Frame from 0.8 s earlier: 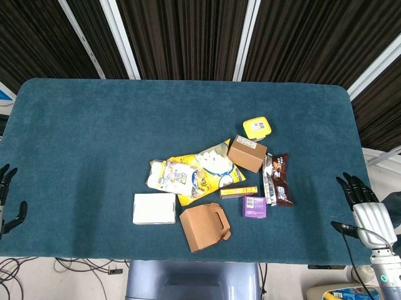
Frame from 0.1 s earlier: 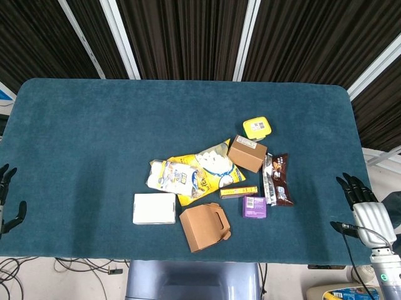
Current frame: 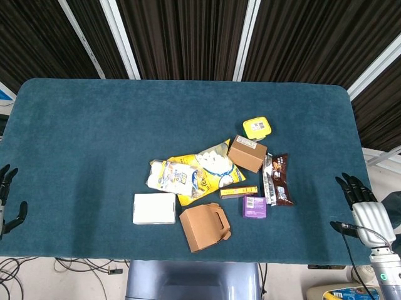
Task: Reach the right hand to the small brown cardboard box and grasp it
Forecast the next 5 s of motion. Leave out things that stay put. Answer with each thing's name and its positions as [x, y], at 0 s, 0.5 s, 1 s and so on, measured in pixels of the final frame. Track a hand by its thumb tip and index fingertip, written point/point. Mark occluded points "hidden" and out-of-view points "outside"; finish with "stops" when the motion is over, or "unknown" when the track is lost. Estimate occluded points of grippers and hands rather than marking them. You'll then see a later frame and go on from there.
right robot hand: [330, 223]/[335, 178] [325, 213]/[325, 165] [305, 191]/[300, 147] [277, 173]/[271, 134] [256, 168]/[253, 134] [242, 166]/[242, 135] [238, 165]/[241, 135] [242, 161]/[246, 134] [242, 162]/[246, 135] [240, 162]/[245, 137] [239, 162]/[244, 138]

